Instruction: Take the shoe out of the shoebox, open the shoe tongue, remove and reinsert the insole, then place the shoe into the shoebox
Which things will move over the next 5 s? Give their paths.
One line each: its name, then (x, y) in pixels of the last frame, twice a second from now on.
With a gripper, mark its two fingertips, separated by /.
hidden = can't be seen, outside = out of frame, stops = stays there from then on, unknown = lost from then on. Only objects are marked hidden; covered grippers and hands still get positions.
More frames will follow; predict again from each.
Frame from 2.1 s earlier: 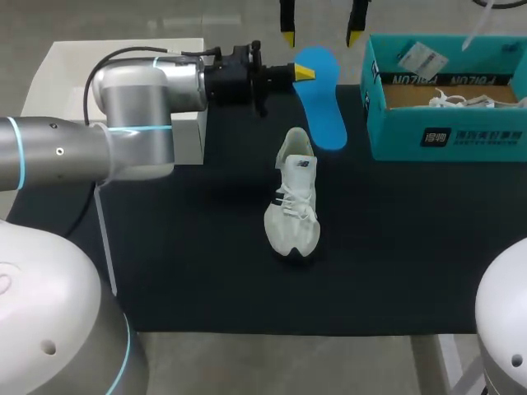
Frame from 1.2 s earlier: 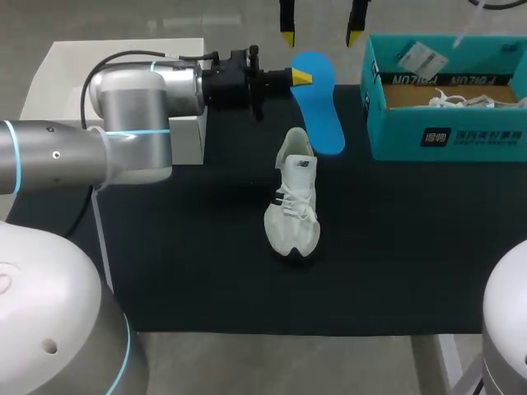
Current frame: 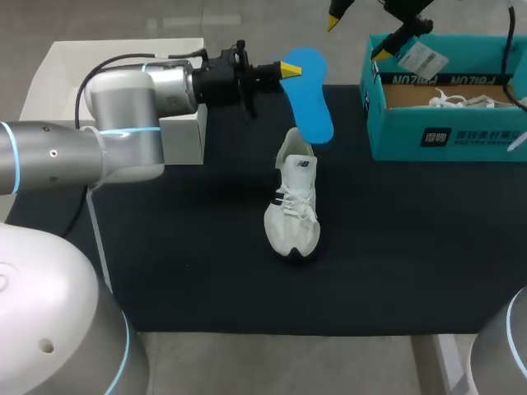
blue and black insole: (306, 95) (306, 92) (309, 86) (311, 86) (310, 88) (305, 86) (301, 81) (305, 67) (300, 61) (299, 52) (302, 45)
left gripper: (302, 72)/(301, 76) (302, 71)/(301, 75) (306, 63)/(306, 67) (308, 64)/(307, 68) (309, 66)/(308, 70) (305, 63)/(304, 67) (299, 58)/(298, 63) (302, 45)/(301, 49) (298, 49)/(298, 51) (297, 48)/(296, 46) (301, 48)/(300, 45)
right gripper: (328, 31)/(372, 59) (352, 34)/(380, 73) (367, 39)/(369, 88) (369, 42)/(350, 87) (364, 45)/(357, 91) (360, 47)/(362, 92) stops

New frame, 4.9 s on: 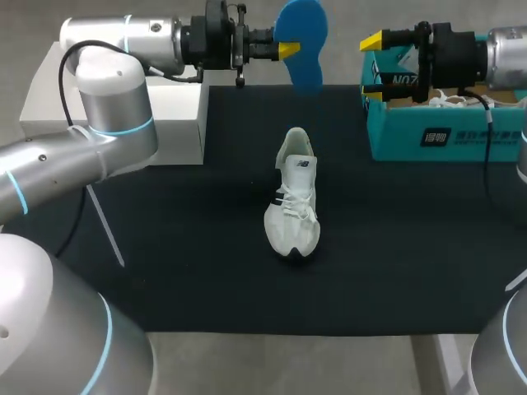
blue and black insole: (301, 44) (303, 47) (305, 50) (310, 54) (321, 58) (333, 62) (340, 65) (345, 62) (347, 61) (343, 52) (339, 39)
left gripper: (301, 48)/(300, 44) (301, 50)/(301, 47) (302, 53)/(302, 50) (307, 56)/(307, 53) (319, 60)/(319, 57) (331, 65)/(331, 62) (338, 74)/(338, 63) (302, 86)/(307, 51) (226, 99)/(239, 51) (159, 115)/(177, 67) (115, 129)/(135, 82)
right gripper: (360, 47)/(362, 92) (360, 47)/(362, 92) (360, 47)/(362, 92) (357, 49)/(360, 89) (351, 55)/(353, 81) (345, 60)/(346, 72) (342, 63)/(342, 67) (349, 60)/(349, 65) (351, 59)/(351, 64) (347, 51)/(347, 55) (343, 39)/(343, 43)

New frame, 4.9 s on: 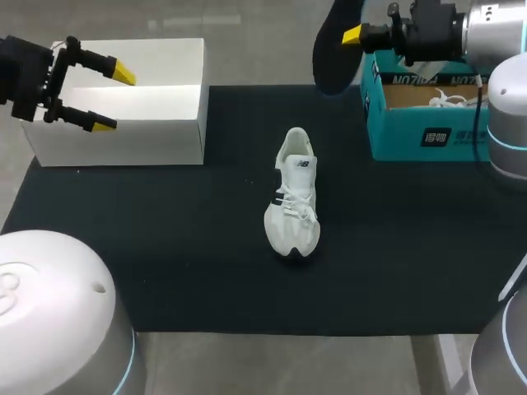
blue and black insole: (339, 39) (339, 38) (341, 43) (340, 41) (337, 36) (335, 33) (335, 32) (329, 46) (323, 53) (314, 61) (309, 70)
left gripper: (115, 128)/(136, 81) (115, 131)/(130, 82) (122, 134)/(136, 90) (125, 133)/(139, 89) stops
right gripper: (343, 39)/(343, 43) (343, 39)/(343, 43) (344, 43)/(345, 47) (342, 41)/(343, 45) (339, 37)/(340, 42) (338, 35)/(338, 39) (338, 33)/(338, 37) (332, 51)/(332, 55) (326, 61)/(326, 65) (317, 72)/(317, 76) (311, 82)/(312, 85)

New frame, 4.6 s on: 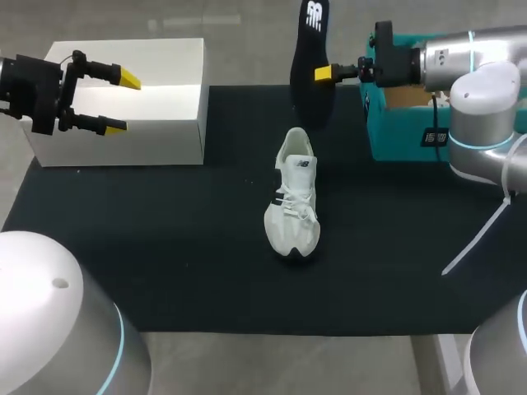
blue and black insole: (312, 63) (308, 72) (304, 82) (300, 92) (296, 104) (296, 115) (296, 126) (295, 140) (294, 148) stops
right gripper: (315, 75)/(315, 78) (310, 84)/(311, 87) (306, 93)/(307, 96) (302, 103)/(302, 106) (298, 116)/(299, 119) (297, 127)/(297, 131) (296, 137)/(296, 142) (296, 151)/(296, 155) (296, 160)/(296, 164) (294, 158)/(295, 164) (295, 145)/(296, 151)

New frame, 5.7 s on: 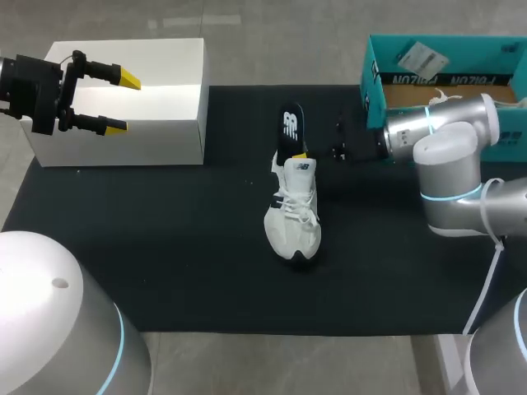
blue and black insole: (291, 165) (291, 171) (290, 178) (290, 183) (290, 184) (291, 192) (292, 196) (292, 197) stops
right gripper: (292, 160)/(293, 164) (292, 162)/(293, 165) (291, 163)/(292, 166) (292, 160)/(292, 163) (294, 151)/(295, 154) (293, 155)/(294, 158) (291, 158)/(292, 161) (294, 149)/(295, 153) (293, 154)/(294, 157) (288, 149)/(290, 153) (285, 141)/(287, 144)

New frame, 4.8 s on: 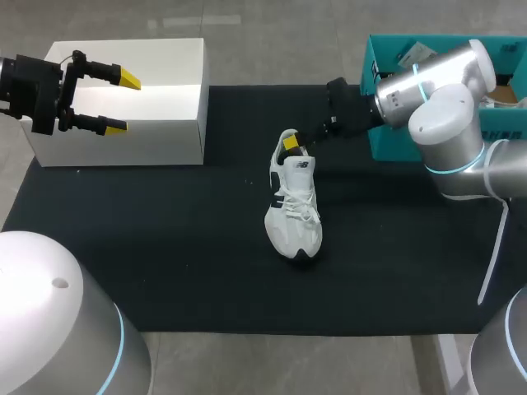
right gripper: (285, 145)/(287, 148) (289, 139)/(291, 143) (296, 138)/(298, 141) (294, 140)/(296, 143) (286, 148)/(289, 149) (285, 148)/(288, 149) (289, 155)/(292, 155) (288, 170)/(292, 170) (287, 173)/(290, 173) (288, 174)/(291, 174) (290, 167)/(293, 167)

